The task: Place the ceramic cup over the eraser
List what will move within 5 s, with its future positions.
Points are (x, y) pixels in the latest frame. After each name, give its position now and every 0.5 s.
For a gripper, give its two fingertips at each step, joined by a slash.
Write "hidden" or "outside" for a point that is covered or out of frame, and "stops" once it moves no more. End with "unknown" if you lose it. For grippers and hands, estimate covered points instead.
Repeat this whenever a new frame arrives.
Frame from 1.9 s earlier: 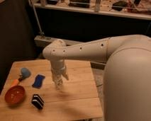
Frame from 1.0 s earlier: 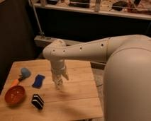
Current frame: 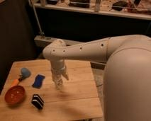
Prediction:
robot's right gripper: (54, 79)/(68, 78) (54, 79)/(68, 78) (51, 72)/(66, 69) (38, 59)/(54, 55) (27, 53)/(41, 47) (17, 53)/(32, 48) (14, 59)/(28, 53) (15, 66)/(28, 60) (17, 70)/(28, 63) (17, 72)/(28, 65) (17, 73)/(28, 66)

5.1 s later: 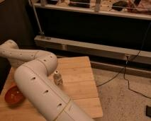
blue-gray ceramic cup: hidden hidden hidden hidden hidden (29, 60) (32, 68) (35, 79) (35, 86) (32, 91) (32, 94)
robot's right gripper: (17, 73)/(28, 66) (18, 74)/(29, 67) (19, 75)/(30, 68) (23, 72)/(27, 70) (29, 59)/(30, 58) (31, 59)/(31, 58) (33, 66)/(34, 65) (35, 75)/(36, 75) (35, 83)/(36, 82) (32, 88)/(33, 87) (31, 91)/(32, 90)

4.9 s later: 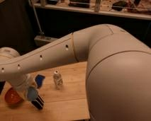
blue-gray ceramic cup: (32, 94) (33, 96) (35, 97) (35, 96) (35, 96) (36, 96) (36, 95) (36, 99) (36, 101) stops
robot's right gripper: (31, 90)/(32, 89) (32, 92)/(33, 91) (34, 93)/(35, 92) (34, 93)/(35, 92) (34, 93)/(35, 92) (33, 96)/(37, 90) (28, 101)/(41, 84) (28, 100)/(42, 83) (29, 99)/(43, 83) (28, 95)/(43, 79) (31, 73)/(48, 62)

